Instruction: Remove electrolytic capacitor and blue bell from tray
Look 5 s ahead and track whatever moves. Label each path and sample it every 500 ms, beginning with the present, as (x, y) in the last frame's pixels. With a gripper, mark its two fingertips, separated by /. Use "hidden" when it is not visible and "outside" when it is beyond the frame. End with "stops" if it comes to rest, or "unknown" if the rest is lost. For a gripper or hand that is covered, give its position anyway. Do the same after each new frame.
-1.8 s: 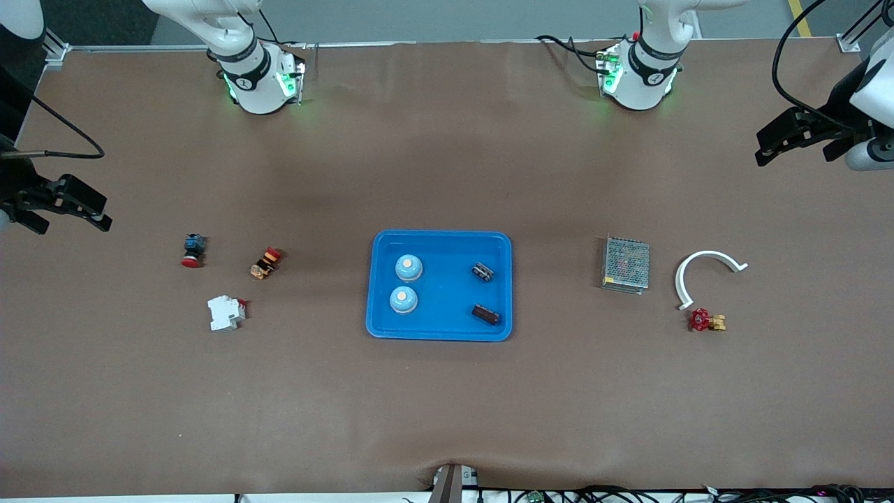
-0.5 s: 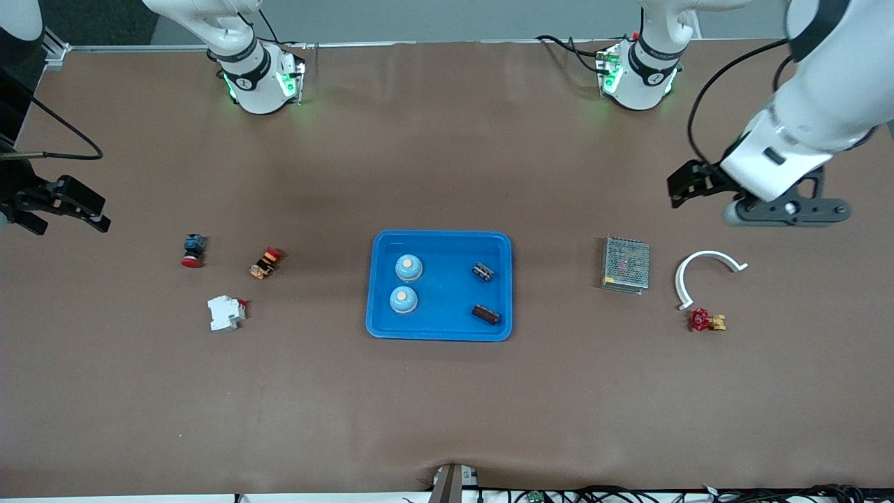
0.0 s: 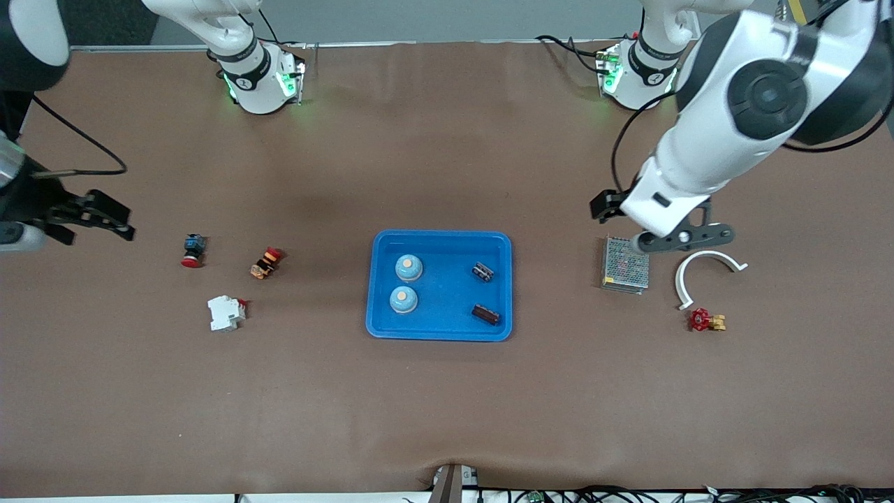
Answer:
robot's left gripper: (603, 218)/(654, 213) (522, 248)/(565, 234) (488, 275)/(521, 252) (468, 276)/(490, 253) (474, 275)/(489, 256) (478, 270)/(486, 260) (484, 284)/(493, 274) (546, 278)/(558, 268) (616, 255)/(630, 246) (687, 238)/(703, 230) (711, 231)/(727, 224)
robot's right gripper: (75, 240)/(131, 236) (211, 258)/(258, 253) (310, 269)/(354, 268) (355, 277)/(395, 277) (367, 275)/(405, 276) (374, 273)/(412, 273) (383, 271)/(420, 270) (386, 269)/(422, 268) (390, 266)/(425, 264) (392, 266)/(427, 264) (398, 268)/(423, 266)

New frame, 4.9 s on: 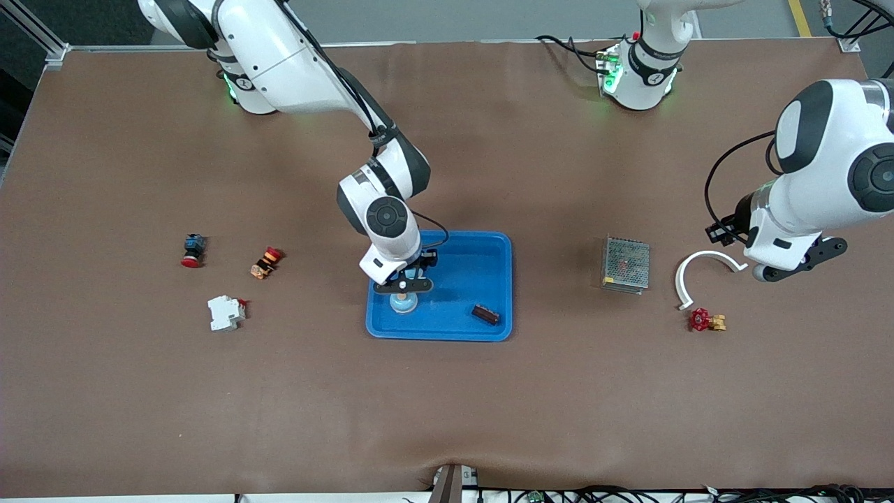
light blue bell: hidden hidden (354, 255) (231, 228) (156, 228) (136, 259) (142, 286) (163, 310) (173, 319) (179, 324) (179, 324)
robot's left gripper: (712, 232)/(728, 225) (721, 234)/(736, 227) (737, 266)/(751, 260) (728, 290)/(741, 284) (719, 292)/(730, 287) (712, 288)/(725, 282) (711, 301)/(745, 287) (666, 313)/(698, 293) (566, 310)/(595, 285) (501, 317)/(525, 288) (475, 318)/(493, 294)
robot's right gripper: (398, 268)/(422, 266) (399, 270)/(424, 269) (372, 255)/(400, 249) (232, 223)/(266, 209) (99, 227)/(133, 210) (111, 258)/(143, 241) (127, 299)/(155, 283) (148, 314)/(174, 299) (160, 328)/(185, 314) (165, 330)/(190, 316) (161, 334)/(196, 317)

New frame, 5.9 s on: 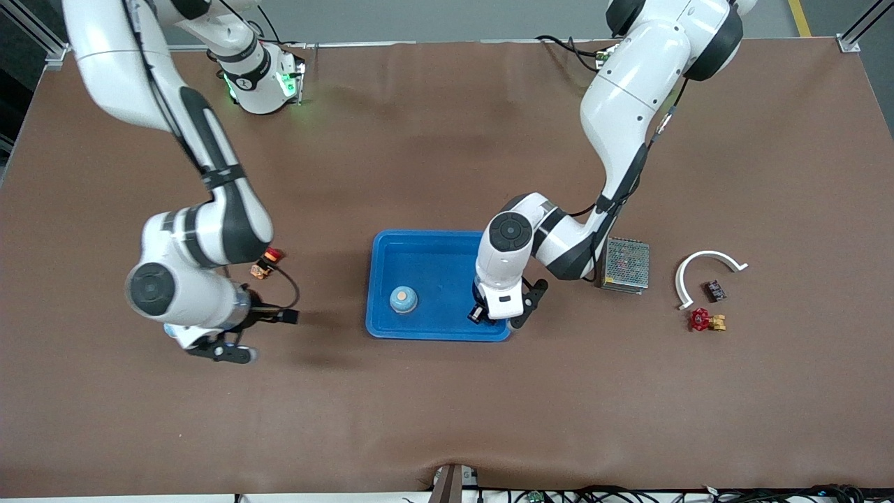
light blue bell: (404, 299) (404, 299) (404, 299) (404, 299) (404, 299) (404, 299) (404, 299) (404, 299) (404, 299) (392, 291) (352, 272)
dark brown cylindrical capacitor: (486, 314) (508, 313) (531, 311) (595, 290) (672, 263) (719, 237) (704, 224) (695, 221) stops
robot's left gripper: (481, 317)/(487, 309) (483, 320)/(490, 312) (519, 315)/(527, 305) (588, 294)/(599, 285) (673, 263)/(686, 258) (717, 233)/(729, 228) (696, 224)/(707, 220) (694, 223)/(704, 219) (689, 226)/(702, 221) (696, 257)/(731, 246) (717, 290)/(758, 280)
robot's right gripper: (255, 312)/(293, 318) (318, 298)/(351, 315) (361, 289)/(390, 311) (367, 290)/(396, 312) (385, 287)/(413, 308) (390, 283)/(418, 303) (390, 283)/(419, 303) (394, 286)/(416, 302) (396, 288)/(415, 302) (387, 281)/(409, 294) (353, 254)/(381, 261)

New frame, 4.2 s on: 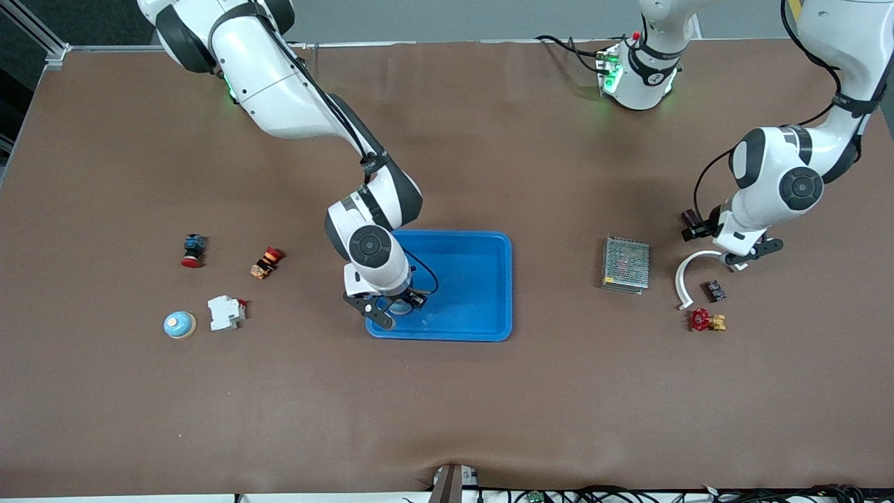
light blue bell: (401, 299) (385, 283) (323, 263) (250, 260) (214, 264) (215, 262) (220, 261) (228, 261) stops
robot's left gripper: (687, 237)/(711, 229) (704, 273)/(742, 263) (729, 298)/(774, 287) (735, 285)/(789, 275) (708, 252)/(768, 245) (733, 200)/(794, 192) (729, 198)/(787, 189) (730, 206)/(788, 197) (744, 162)/(805, 154) (742, 154)/(803, 150) (750, 154)/(811, 151)
robot's right gripper: (395, 289)/(414, 303) (378, 268)/(402, 279) (312, 251)/(342, 253) (230, 255)/(260, 249) (200, 264)/(226, 254) (199, 262)/(224, 251) (207, 261)/(231, 249) (214, 262)/(237, 251) (218, 265)/(241, 254) (217, 266)/(243, 253) (205, 267)/(238, 251)

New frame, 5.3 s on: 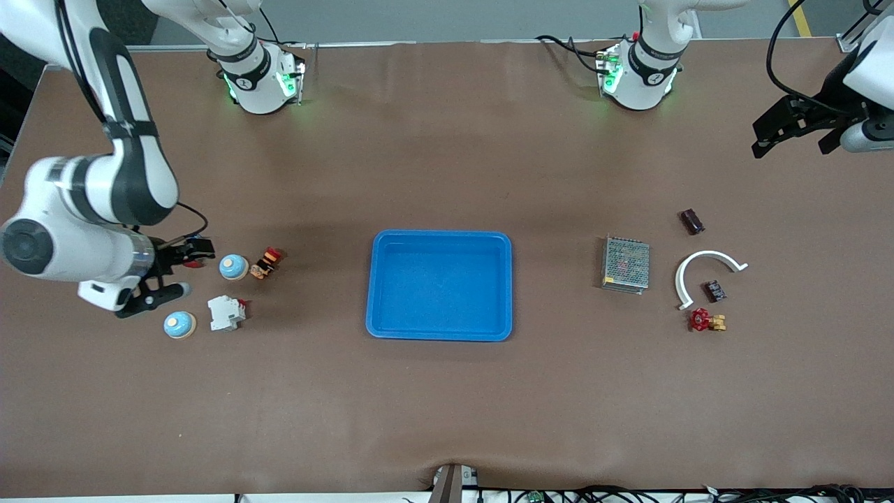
robot's right gripper: (172, 269)/(211, 254) (144, 267)/(192, 254) (137, 250)/(193, 243) (58, 251)/(121, 247) (29, 235)/(89, 235) (52, 218)/(108, 219) (60, 210)/(116, 211) stops

